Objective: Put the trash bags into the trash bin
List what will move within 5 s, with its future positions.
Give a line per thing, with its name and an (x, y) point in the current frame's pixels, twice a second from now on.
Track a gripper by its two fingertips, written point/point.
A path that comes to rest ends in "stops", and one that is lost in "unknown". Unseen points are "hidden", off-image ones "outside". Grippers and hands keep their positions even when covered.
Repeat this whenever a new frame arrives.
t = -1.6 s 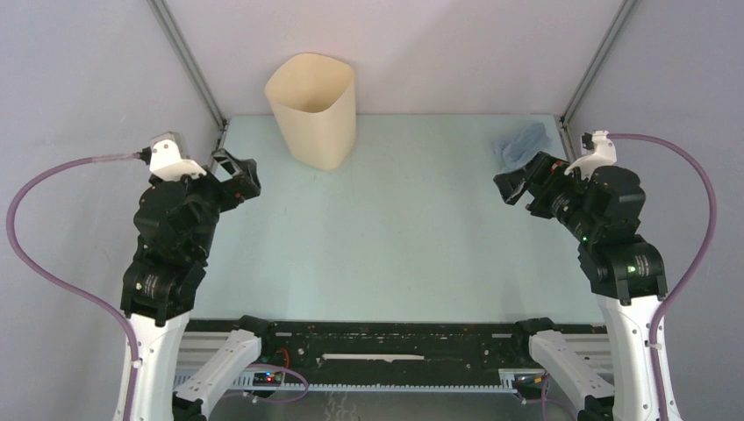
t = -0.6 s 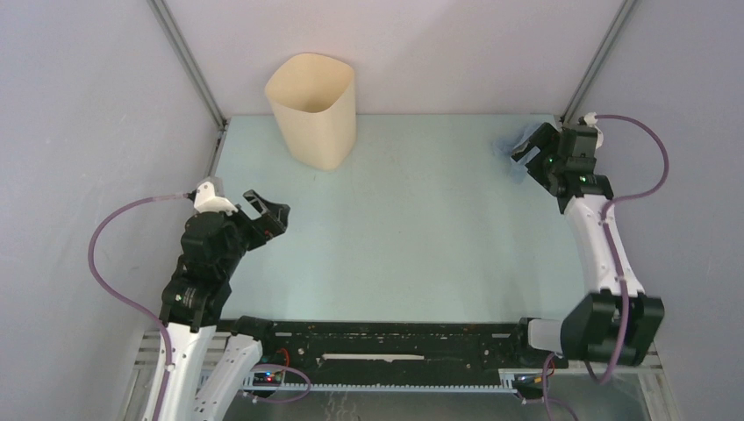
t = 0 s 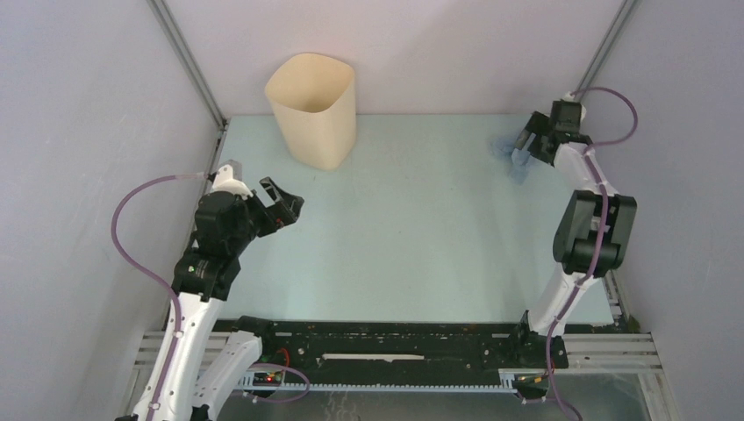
light blue plastic trash bag: (518, 153) (517, 153) (513, 156) (478, 178) (421, 223) (425, 246) (432, 229) (421, 231) (414, 243) (415, 233) (407, 229)
robot's left gripper: (271, 210)/(300, 199) (250, 206)/(282, 192) (241, 206)/(274, 192) (258, 209)/(289, 200) (314, 222)/(338, 220) (373, 243)/(398, 252) (387, 252)/(393, 254) (385, 243)/(385, 243) (391, 232)/(391, 232) (394, 229)/(394, 229) (384, 212)/(384, 212)
robot's right gripper: (521, 147)/(547, 160) (514, 156)/(538, 155) (524, 163)/(533, 163) (494, 176)/(494, 176) (438, 215)/(438, 215) (421, 243)/(421, 243) (429, 245)/(429, 245) (454, 253)/(471, 250) (438, 256)/(466, 257) (449, 246)/(467, 253) (444, 251)/(460, 258)

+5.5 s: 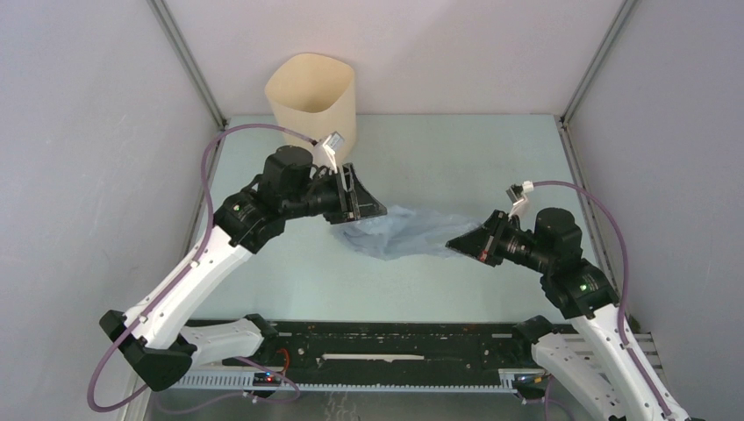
light blue plastic trash bag: (402, 233) (406, 238) (401, 238) (410, 236) (414, 233) (405, 198) (421, 122) (408, 164) (415, 149) (417, 133) (416, 151)
robot's left gripper: (374, 212)/(386, 210) (362, 217)/(391, 226) (405, 230)/(441, 245) (409, 248)/(431, 258) (382, 261)/(382, 261) (361, 197)/(361, 197) (325, 157)/(325, 157) (354, 219)/(354, 219) (329, 142)/(329, 142) (355, 196)/(355, 196) (351, 167)/(351, 167)
robot's right gripper: (447, 243)/(447, 243) (443, 239)/(443, 239) (441, 232)/(441, 232) (442, 230)/(442, 230) (451, 239)/(451, 239) (445, 209)/(445, 209) (487, 171)/(487, 171) (447, 233)/(447, 233) (475, 167)/(475, 167) (459, 189)/(459, 189) (452, 198)/(452, 198)

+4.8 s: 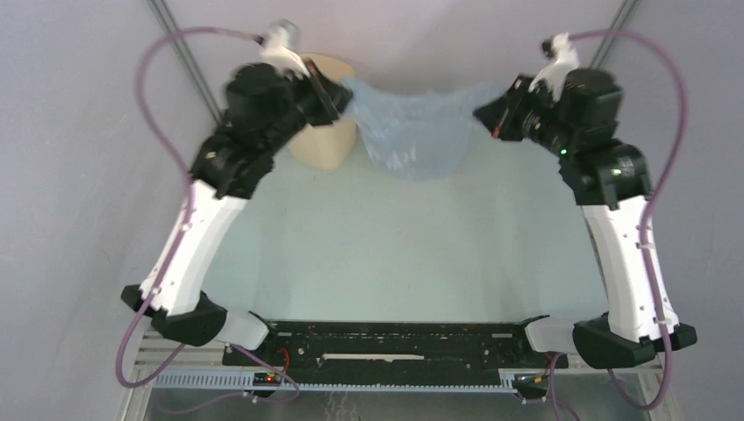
light blue plastic trash bag: (417, 128) (414, 187) (410, 106) (408, 194) (420, 134) (402, 182) (403, 146) (390, 194) (392, 200) stops
robot's left gripper: (354, 93)/(354, 93) (350, 270)/(350, 270) (338, 67)/(338, 67) (336, 280)/(336, 280) (314, 101)/(314, 101) (326, 241)/(326, 241) (310, 166)/(310, 166) (309, 184)/(309, 184) (345, 175)/(345, 175) (383, 184)/(383, 184) (385, 181)/(385, 181)
robot's right gripper: (475, 114)/(475, 114) (443, 279)/(443, 279) (486, 108)/(486, 108) (448, 278)/(448, 278) (473, 139)/(473, 139) (454, 243)/(454, 243) (464, 199)/(464, 199) (459, 214)/(459, 214) (451, 220)/(451, 220) (417, 214)/(427, 213) (399, 207)/(417, 203)

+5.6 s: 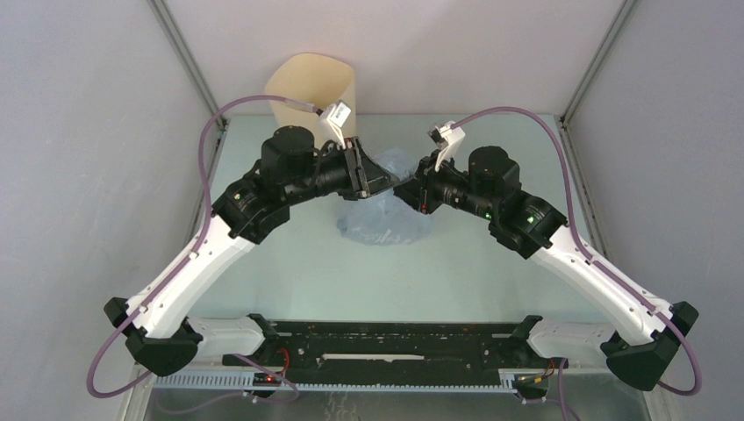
light blue plastic trash bag: (385, 204) (399, 201) (438, 207) (441, 205) (444, 203) (478, 197) (530, 172) (457, 172) (449, 154) (455, 146) (469, 137)
cream trash bin: (312, 110) (312, 110) (312, 110) (312, 110) (313, 111) (352, 136) (401, 191) (413, 198) (417, 201) stops
robot's left gripper: (394, 180)/(399, 180) (314, 141)/(338, 133) (275, 124)/(295, 102) (279, 119)/(294, 102) (294, 113)/(294, 113) (316, 138)/(316, 138) (359, 171)/(359, 171) (371, 178)/(371, 178) (377, 180)/(377, 180) stops
robot's right gripper: (392, 189)/(394, 187) (433, 186)/(433, 186) (463, 188)/(463, 188) (468, 186)/(468, 186) (473, 179)/(473, 179) (492, 153)/(492, 153) (544, 125)/(544, 125) (482, 87)/(482, 87) (484, 56)/(484, 56) (485, 78)/(485, 78) (515, 50)/(515, 50)

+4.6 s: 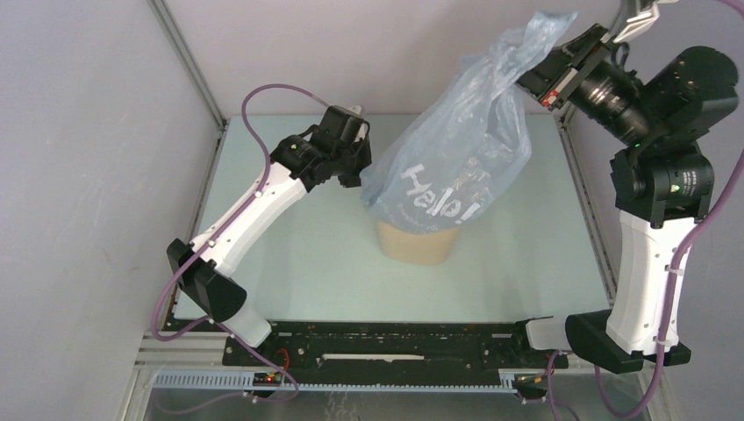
light blue plastic trash bag: (457, 144) (468, 140) (473, 147) (488, 146) (456, 137) (435, 131) (437, 153) (421, 167) (414, 175) (418, 178) (423, 180)
robot's left gripper: (378, 181)/(378, 181) (378, 181)/(378, 181) (378, 181)/(378, 181) (379, 181)/(379, 181) (381, 179)/(381, 179) (381, 179)/(381, 179) (377, 179)/(386, 177) (322, 158)/(352, 150) (337, 124)/(365, 126) (322, 146)/(347, 150) (374, 126)/(408, 133)
robot's right gripper: (498, 59)/(498, 59) (506, 66)/(506, 66) (530, 66)/(530, 66) (505, 78)/(505, 78) (438, 62)/(438, 62) (436, 68)/(436, 68) (441, 91)/(441, 91) (426, 130)/(426, 130) (386, 107)/(386, 107) (401, 141)/(401, 141) (415, 144)/(415, 144)

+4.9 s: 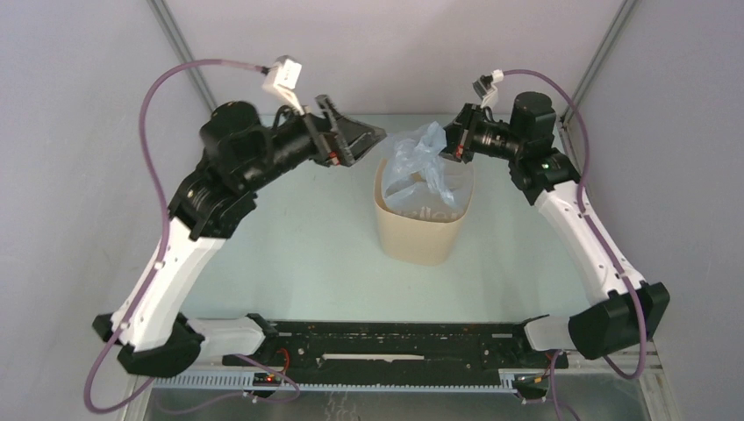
robot's left gripper: (356, 129)/(383, 131) (389, 143)/(424, 164) (399, 161)/(417, 171) (381, 164)/(381, 164) (381, 173)/(381, 173) (384, 171)/(384, 171) (367, 165)/(367, 165) (343, 187)/(343, 187) (342, 201)/(358, 186) (362, 203)/(371, 193) (364, 203)/(364, 203)
robot's right gripper: (416, 145)/(416, 145) (417, 157)/(417, 157) (423, 161)/(423, 161) (447, 161)/(466, 169) (434, 148)/(462, 151) (420, 141)/(457, 140) (453, 152)/(458, 152) (503, 199)/(503, 199) (473, 201)/(482, 204) (454, 207)/(477, 218) (449, 199)/(468, 212)

